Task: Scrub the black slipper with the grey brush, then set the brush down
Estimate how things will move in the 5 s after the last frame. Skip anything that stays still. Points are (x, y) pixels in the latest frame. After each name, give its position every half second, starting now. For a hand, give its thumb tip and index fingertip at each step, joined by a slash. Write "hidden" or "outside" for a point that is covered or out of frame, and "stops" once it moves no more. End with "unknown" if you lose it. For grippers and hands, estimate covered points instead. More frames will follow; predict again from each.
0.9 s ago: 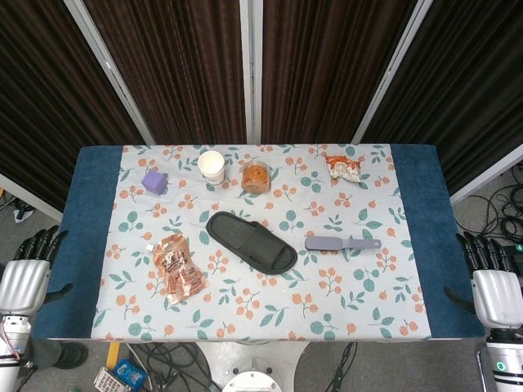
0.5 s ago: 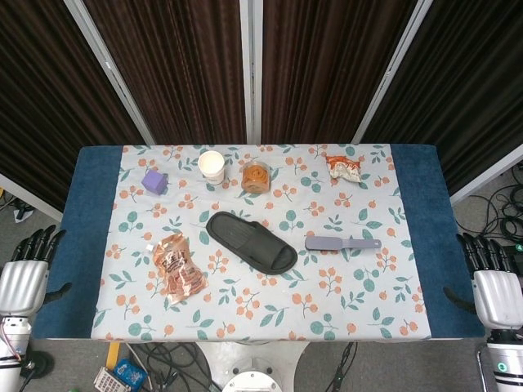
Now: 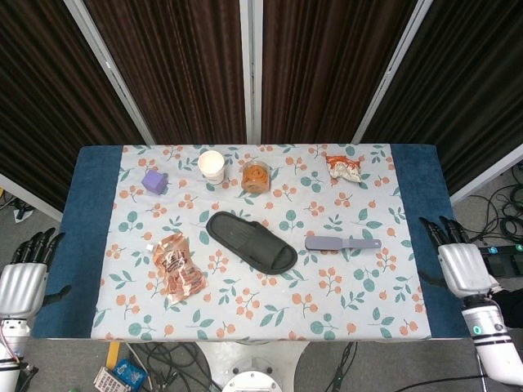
grey brush: (342, 243) (342, 243) (342, 243) (342, 243) (342, 244) (341, 244) (340, 239) (339, 223) (335, 220) (330, 223) (323, 229)
left robot hand: (70, 287)/(65, 233) (70, 288)/(65, 235) (71, 288)/(65, 236) (70, 289)/(63, 236) (69, 290)/(62, 237) (69, 290)/(60, 238) (78, 285)/(73, 232) (127, 263)/(138, 214) (185, 246)/(210, 205) (205, 247)/(233, 211) (210, 243)/(234, 216)
right robot hand: (418, 272)/(420, 217) (378, 251)/(368, 215) (367, 257)/(361, 234) (358, 259)/(350, 238) (351, 264)/(346, 239) (345, 258)/(342, 239) (345, 247)/(342, 234) (346, 231)/(342, 217) (342, 228)/(338, 215) (338, 231)/(333, 217) (331, 235)/(326, 222)

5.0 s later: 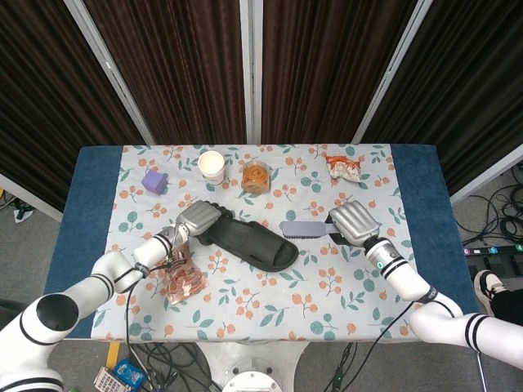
grey brush: (323, 229) (298, 234) (283, 243) (293, 240) (284, 238) (284, 234) (291, 245) (316, 241) (331, 236) (336, 241) (333, 240)
left robot hand: (210, 243)/(234, 216) (211, 246)/(235, 218) (210, 247)/(233, 219) (209, 247)/(233, 220) (208, 248)/(232, 220) (209, 247)/(233, 219) (209, 245)/(233, 218) (208, 242)/(235, 211) (194, 231)/(219, 194) (156, 227)/(168, 182) (93, 240)/(91, 189)
right robot hand: (331, 235)/(326, 222) (307, 239)/(300, 226) (293, 247)/(283, 235) (302, 243)/(293, 231) (293, 242)/(283, 232) (293, 238)/(283, 227) (300, 248)/(290, 237) (323, 244)/(316, 233) (339, 241)/(332, 225) (361, 251)/(344, 206) (415, 241)/(414, 193)

